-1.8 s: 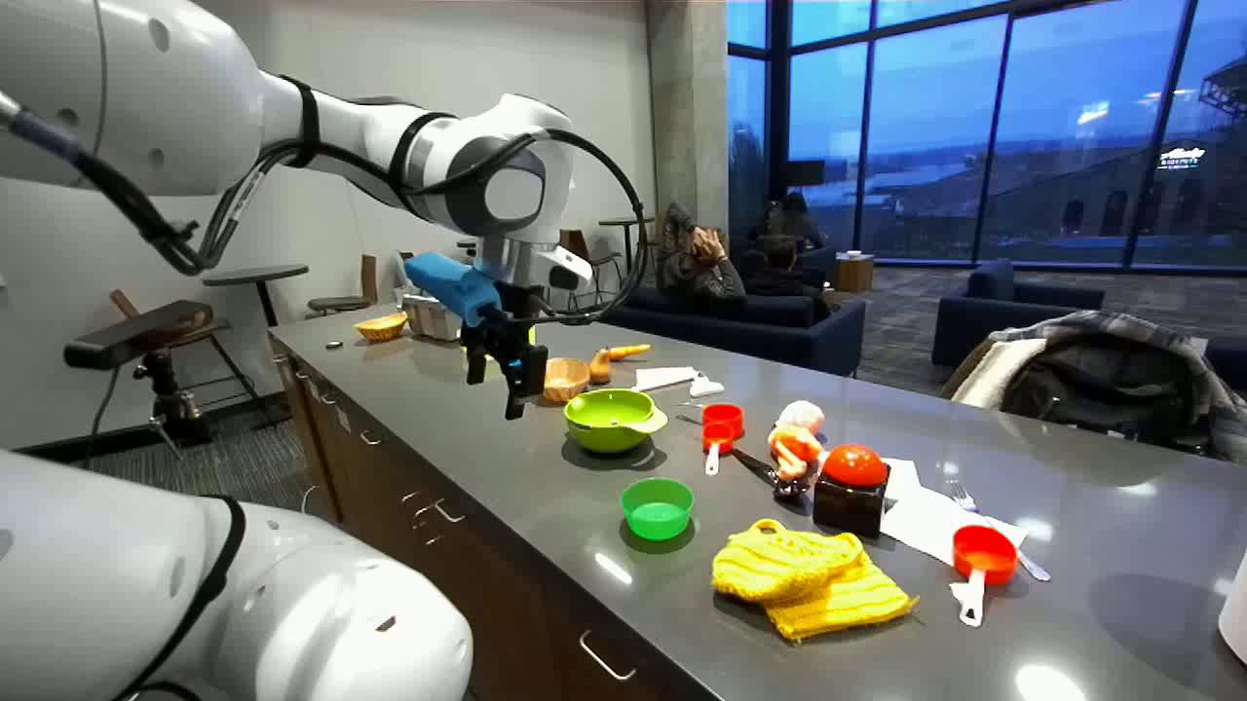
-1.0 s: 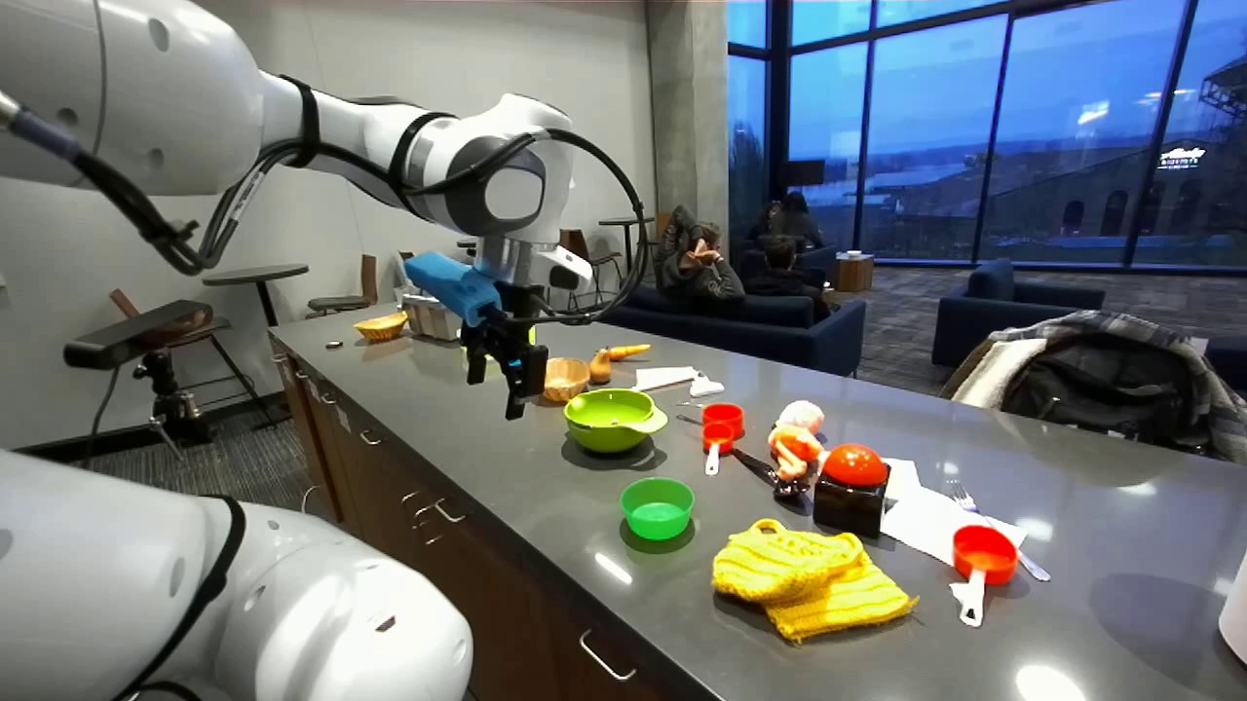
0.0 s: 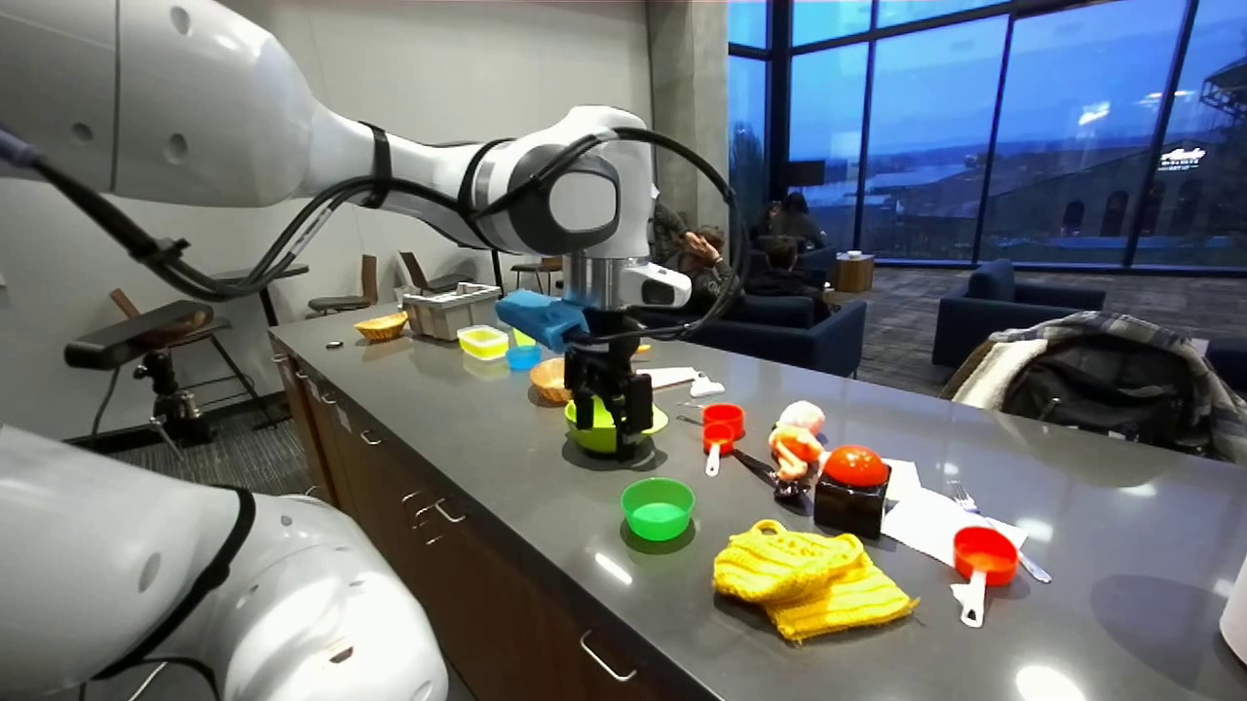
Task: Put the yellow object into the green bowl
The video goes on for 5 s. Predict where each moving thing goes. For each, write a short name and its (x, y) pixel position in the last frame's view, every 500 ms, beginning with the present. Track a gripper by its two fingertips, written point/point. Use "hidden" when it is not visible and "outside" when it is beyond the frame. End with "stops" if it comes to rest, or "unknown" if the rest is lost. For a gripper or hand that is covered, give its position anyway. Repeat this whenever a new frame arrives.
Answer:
gripper: (626, 459)/(587, 430) (624, 458)/(585, 429) (642, 490)/(602, 456) (708, 515)/(668, 477) (784, 496)/(745, 465) (788, 487)/(750, 456) (802, 510)/(765, 476) (817, 539)/(783, 498) (826, 577)/(796, 531) (833, 628)/(805, 576) (827, 623)/(812, 589)

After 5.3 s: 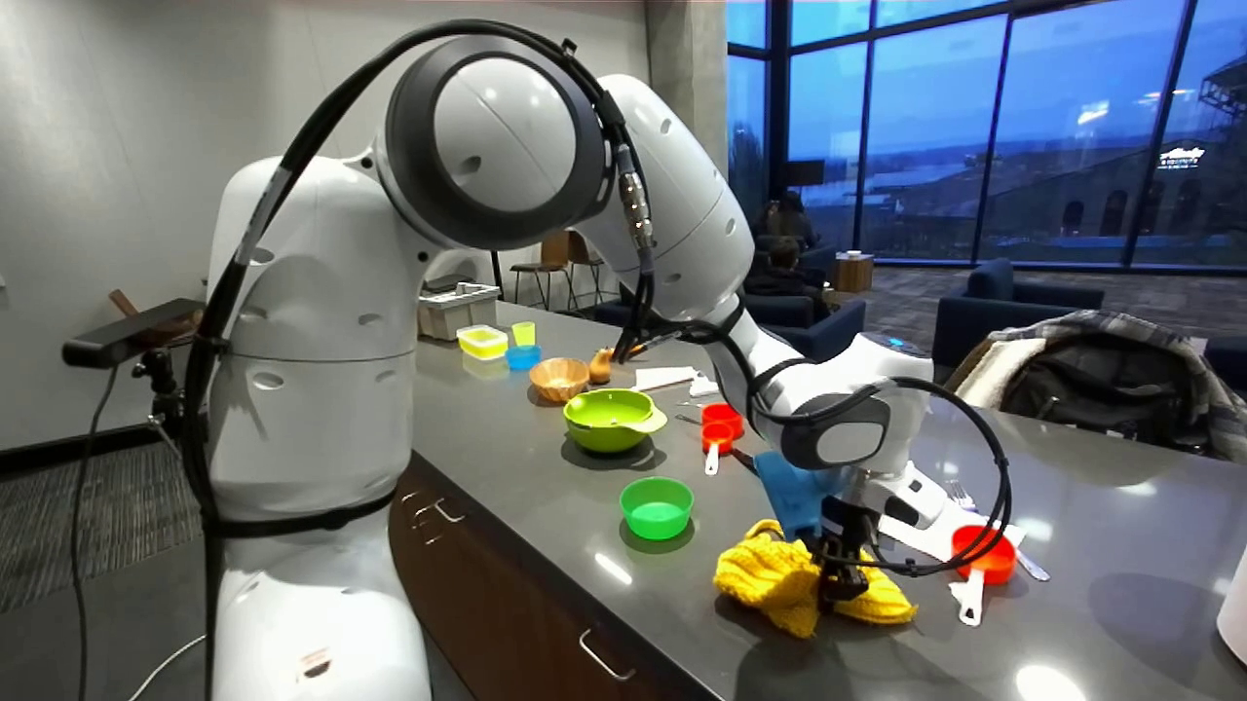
yellow knitted cloth: (807, 582) (800, 569) (779, 517) (743, 471) (699, 465) (654, 459) (629, 463) (629, 477) (641, 487) (654, 498) (693, 509)
small green bowl: (657, 508) (657, 508) (657, 508) (657, 508) (657, 508) (657, 508) (657, 508) (657, 508) (661, 508) (669, 508) (704, 516)
gripper: (823, 608)/(816, 592) (813, 573)/(809, 566) (790, 508)/(786, 501) (751, 457)/(747, 451) (697, 442)/(693, 437) (660, 443)/(656, 438) (634, 449)/(630, 445) (633, 462)/(629, 458) (649, 476)/(646, 472) (667, 493)/(664, 489) (709, 519)/(707, 516)

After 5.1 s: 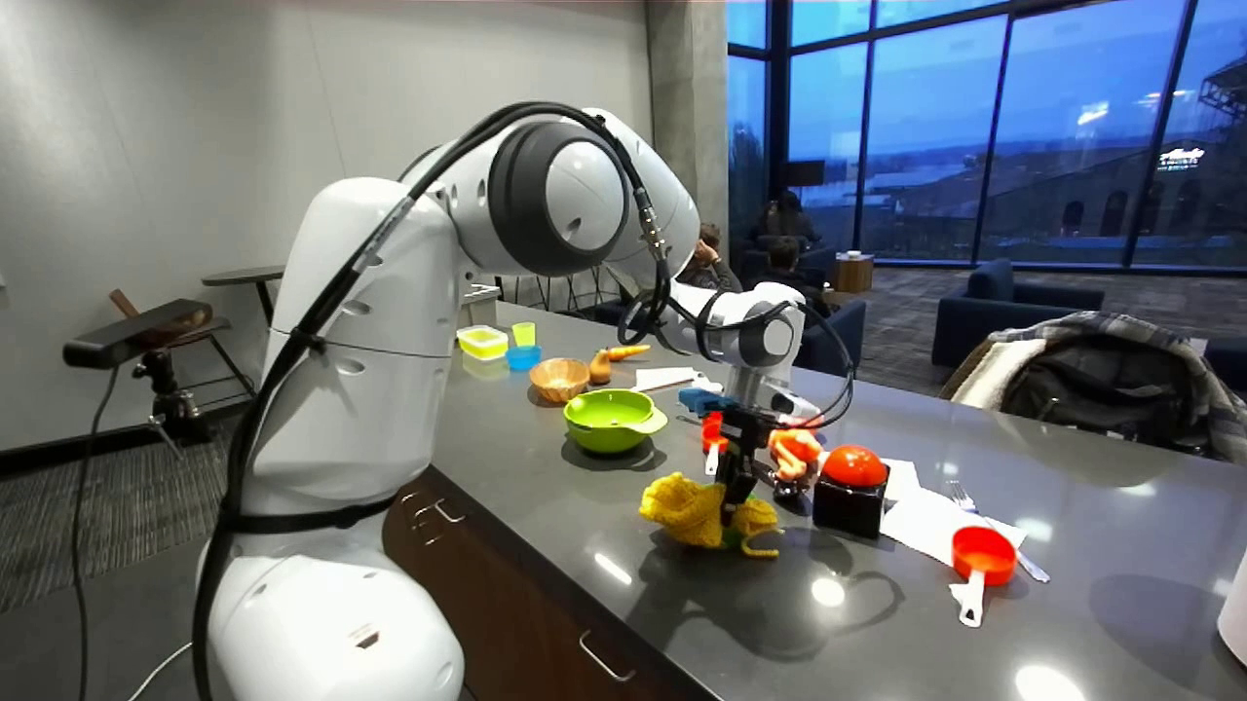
yellow knitted cloth: (705, 512) (733, 516) (749, 519) (780, 535) (800, 555) (804, 558) (803, 549) stops
small green bowl: (715, 518) (741, 522) (758, 526) (795, 543) (820, 565) stops
gripper: (721, 524)/(720, 522) (745, 524)/(744, 522) (763, 528)/(762, 526) (792, 554)/(791, 552) (815, 585)/(814, 583) (822, 592)/(820, 586) (819, 566)/(818, 563) (816, 548)/(815, 545) (812, 567)/(811, 563) stops

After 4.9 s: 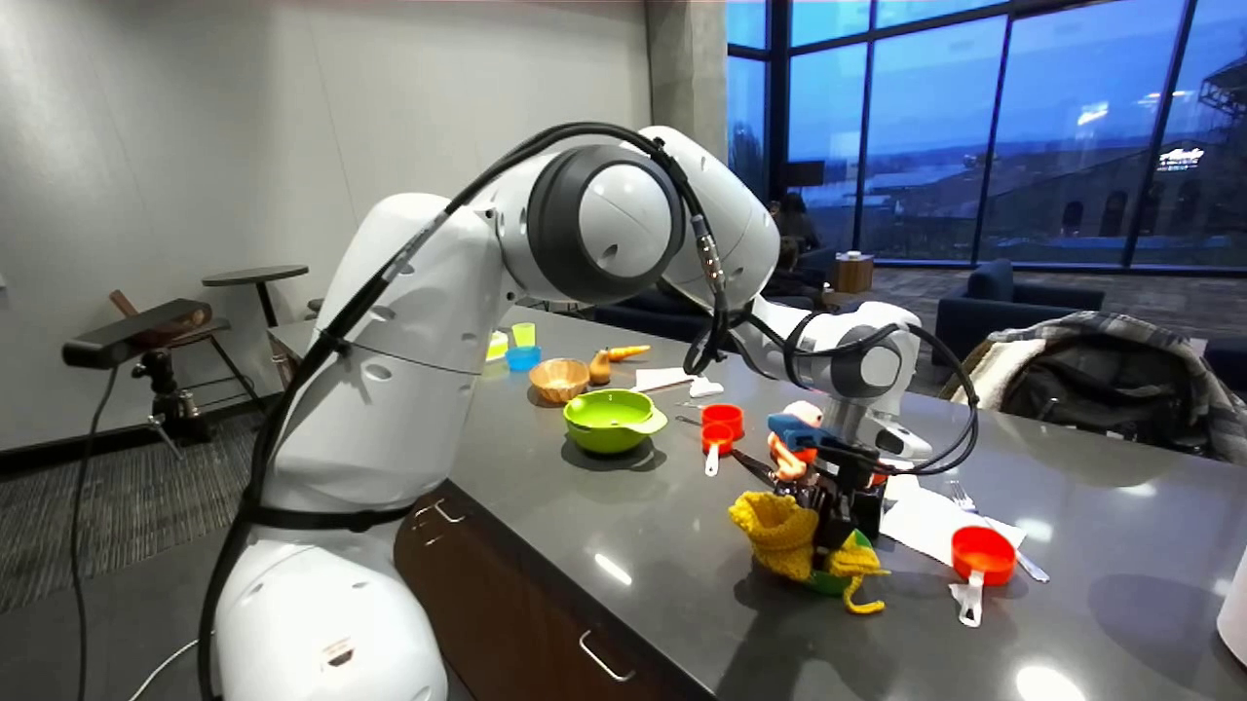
gripper: (814, 567)/(811, 564) (814, 568)/(811, 564) (814, 568)/(811, 562) (821, 560)/(808, 540) (822, 544)/(804, 518) (822, 508)/(804, 482) (791, 499)/(779, 470) (757, 534)/(749, 499) (741, 560)/(733, 523) (747, 570)/(732, 530) (756, 562)/(732, 523)

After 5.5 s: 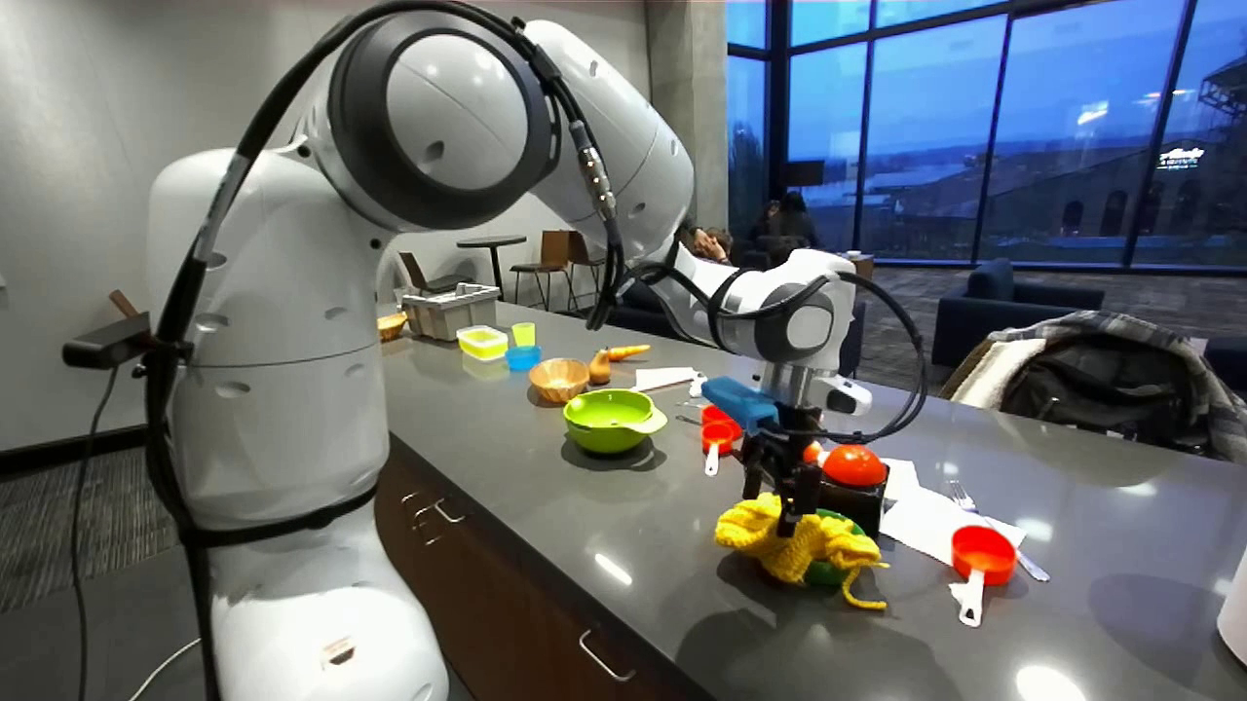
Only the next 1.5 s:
gripper: (783, 536)/(750, 502) (785, 477)/(742, 453) (754, 406)/(710, 390) (732, 375)/(687, 361)

